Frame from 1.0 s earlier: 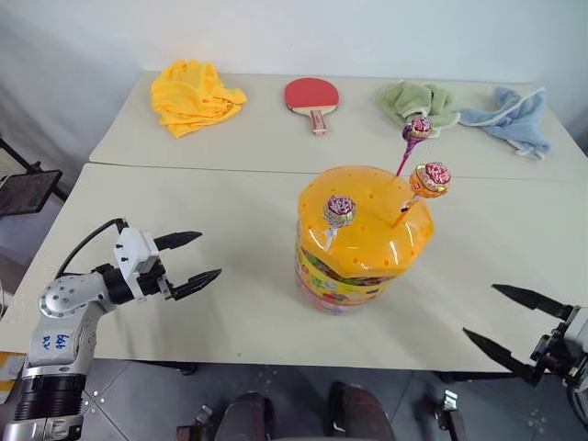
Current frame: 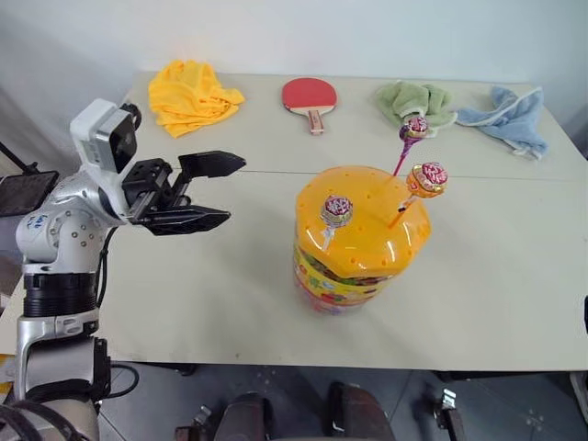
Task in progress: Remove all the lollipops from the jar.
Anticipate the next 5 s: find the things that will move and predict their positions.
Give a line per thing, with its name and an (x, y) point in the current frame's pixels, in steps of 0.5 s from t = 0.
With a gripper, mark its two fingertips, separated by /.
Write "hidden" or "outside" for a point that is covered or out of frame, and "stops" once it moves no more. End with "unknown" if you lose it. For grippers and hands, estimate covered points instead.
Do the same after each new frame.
lollipop with white stick: (334, 220) (333, 219) (343, 215) (345, 210) (265, 226) (166, 255) (128, 275) (130, 275) (130, 275) hidden hidden
orange lollipop: (424, 186) (424, 186) (424, 186) (424, 186) (424, 186) (424, 186) (424, 186) (424, 186) (451, 178) (518, 155) (548, 234)
left gripper: (246, 163)/(231, 215) (343, 175)/(325, 231) (334, 197)/(311, 262) (338, 220)/(343, 232) (262, 234)/(266, 241) (166, 260)/(169, 264) (121, 259)/(137, 266) (176, 185)/(183, 230) (240, 191)/(236, 247) (246, 201)/(238, 263) (257, 232)/(246, 295)
right gripper: outside (549, 253)/(530, 342) (526, 245)/(503, 322) (518, 234)/(502, 314) (490, 247)/(483, 328) (452, 271)/(455, 354) (452, 250)/(446, 314) (450, 191)/(427, 236) (445, 182)/(418, 220) (497, 177)/(485, 193) (545, 256)/(543, 259)

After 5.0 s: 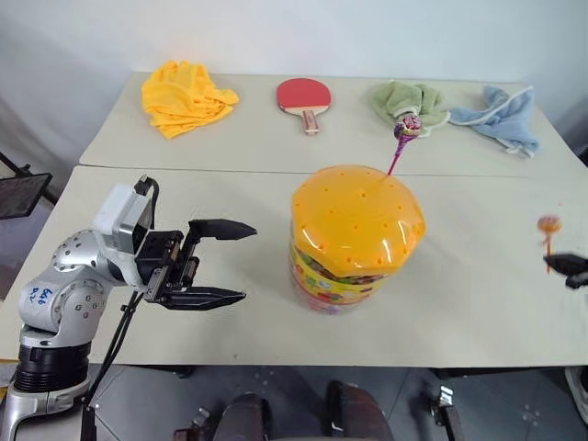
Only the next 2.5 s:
orange lollipop: (548, 234) (516, 283) (513, 299) (514, 299) (515, 301) (506, 292)
purple lollipop: (413, 139) (413, 139) (414, 140) (448, 134) (561, 126) (551, 297)
left gripper: (257, 232)/(246, 295) (259, 217)/(252, 276) (234, 169)/(238, 214) (237, 174)/(241, 221) (256, 220)/(253, 274) (266, 237)/(257, 292)
right gripper: (545, 256)/(543, 259) (525, 265)/(512, 277) (451, 149)/(438, 171) (429, 142)/(423, 150) (545, 136)/(539, 142) (570, 299)/(552, 309)

